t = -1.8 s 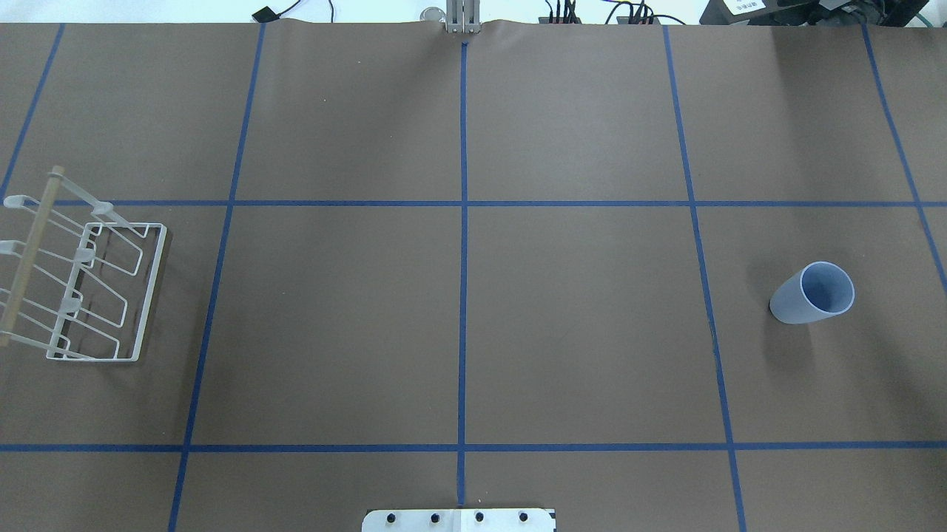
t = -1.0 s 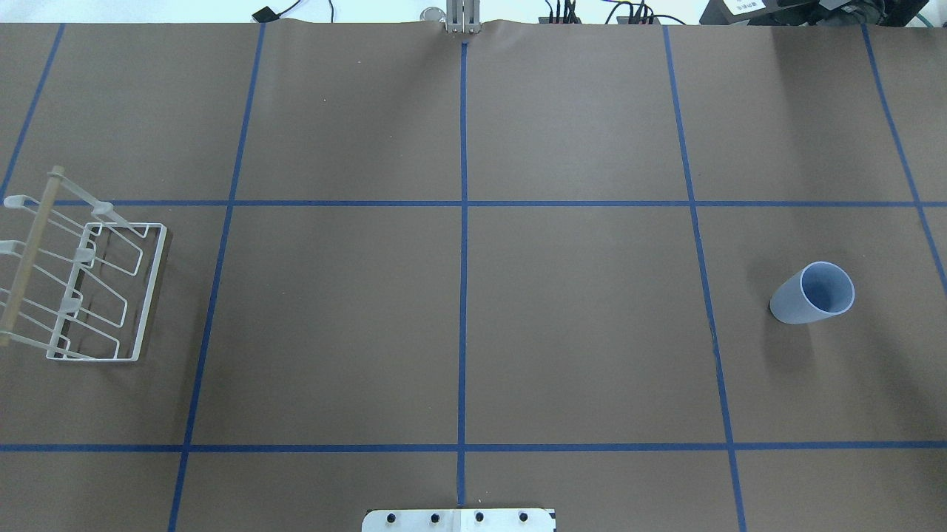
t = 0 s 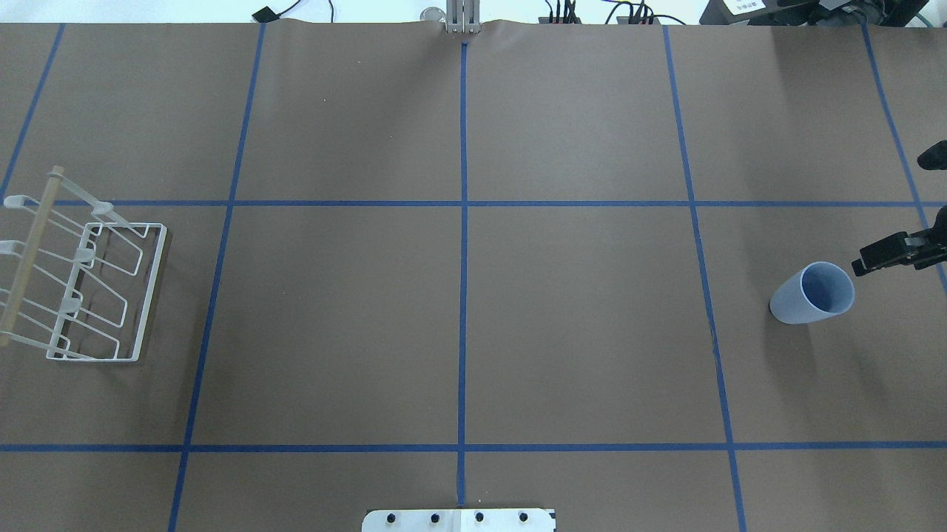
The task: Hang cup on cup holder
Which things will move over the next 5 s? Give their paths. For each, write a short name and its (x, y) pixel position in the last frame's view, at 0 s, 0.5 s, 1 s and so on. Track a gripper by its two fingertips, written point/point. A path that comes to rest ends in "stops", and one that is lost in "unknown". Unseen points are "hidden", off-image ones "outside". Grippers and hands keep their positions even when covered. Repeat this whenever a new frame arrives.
light blue cup: (812, 293) (812, 293) (816, 286) (819, 278) (820, 267) (796, 235) (759, 196) (722, 173) (697, 150) (641, 153) (569, 171)
robot's left gripper: outside outside outside outside outside outside (71, 151)/(120, 127) (172, 163)/(209, 126) (213, 171)/(250, 127) (256, 180)/(293, 129) (317, 202)/(341, 136)
robot's right gripper: (849, 278)/(903, 271) (832, 293)/(885, 285) (825, 298)/(869, 290) (839, 295)/(845, 294) (855, 266)/(857, 266) (824, 231)/(826, 232) (785, 199)/(787, 201) (751, 186)/(752, 188) (735, 176)/(736, 178) (670, 164)/(671, 168) (568, 193)/(569, 197)

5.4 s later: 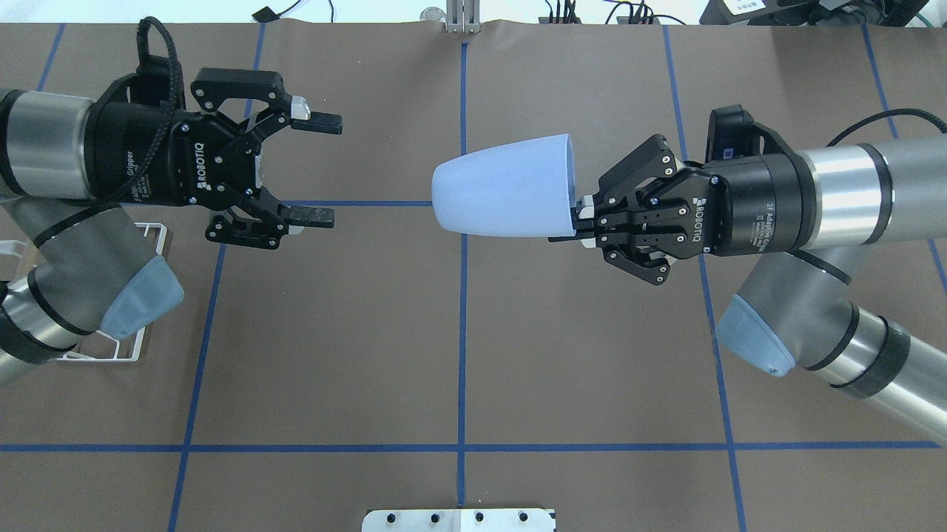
light blue cup: (506, 188) (485, 207) (473, 222) (457, 232) (447, 236) (441, 236) (439, 237) (436, 239) (428, 242) (374, 210) (247, 130)
robot's left gripper: (334, 215)/(340, 131) (362, 248)/(357, 156) (375, 260)/(364, 161) (386, 262)/(372, 163) (394, 271)/(381, 171) (399, 276)/(387, 175) (406, 274)/(395, 187) (404, 272)/(395, 196) (397, 276)/(387, 198) (340, 238)/(324, 162) (197, 142)/(187, 82)
robot's right gripper: (544, 226)/(544, 230) (525, 245)/(525, 249) (513, 262)/(513, 266) (498, 270)/(498, 274) (489, 277)/(489, 281) (483, 275)/(483, 279) (479, 275)/(479, 279) (487, 249)/(486, 294) (539, 204)/(530, 282) (649, 135)/(639, 205) (766, 109)/(766, 152)

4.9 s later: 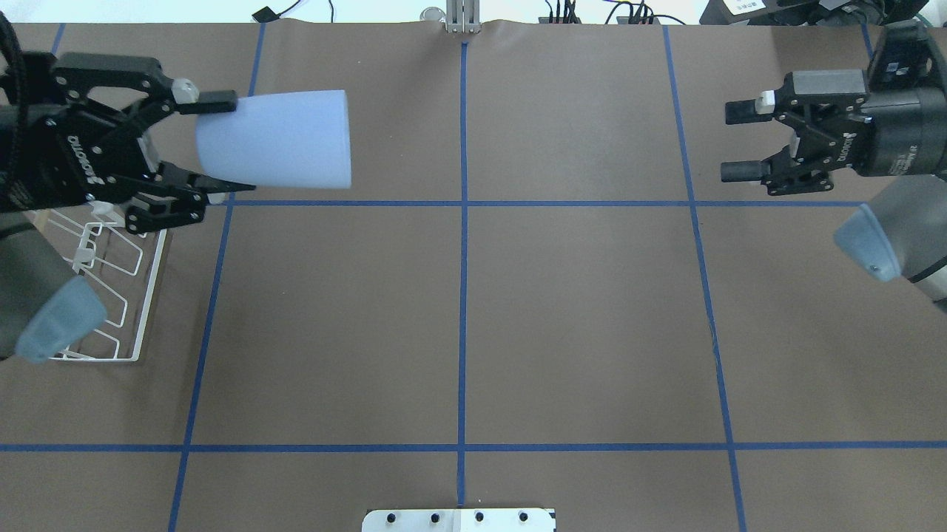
light blue cup: (275, 140) (162, 101) (29, 79) (17, 85) (11, 94) (24, 143) (51, 182) (67, 192) (75, 195) stops
robot's left gripper: (234, 162)/(218, 96) (76, 95)/(83, 52) outside outside outside outside/(0, 122) (3, 167)/(55, 161) (31, 185)/(81, 181) (35, 180)/(84, 178) (41, 174)/(90, 173) (38, 173)/(88, 173)
robot's right gripper: (740, 114)/(737, 163) (827, 85)/(839, 112) (888, 76)/(910, 90) (903, 48)/(932, 69) (918, 45)/outside (942, 85)/outside (945, 87)/outside (946, 91)/outside (946, 90)/outside outside outside

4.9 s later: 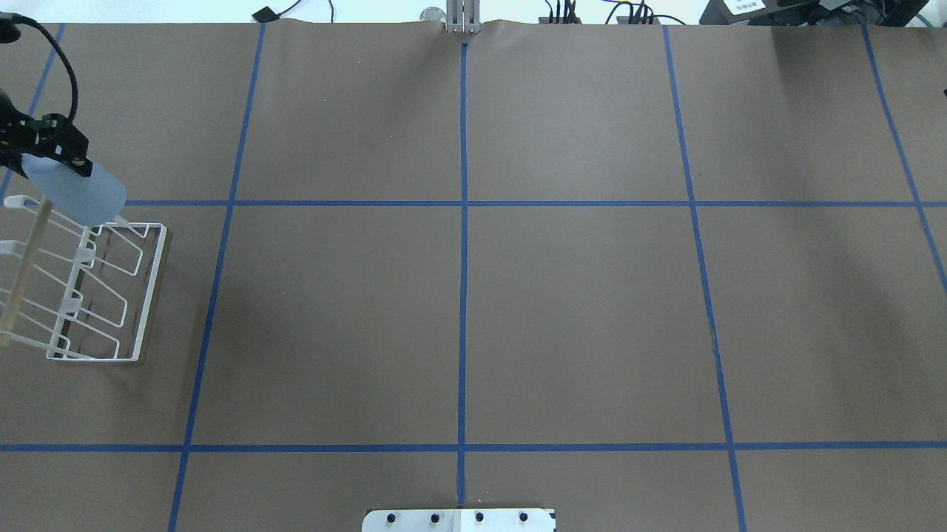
light blue cup: (75, 188) (85, 196) (96, 209) (113, 220) (129, 229) stops
robot's left gripper: (38, 173)/(88, 172) (49, 180)/(97, 180) (58, 190)/(106, 191) (63, 196)/(110, 196) (56, 192)/(119, 193) (38, 177)/(103, 179) outside outside outside outside outside
robot's right gripper: outside outside outside outside (946, 99)/outside (945, 96)/outside outside outside outside outside outside

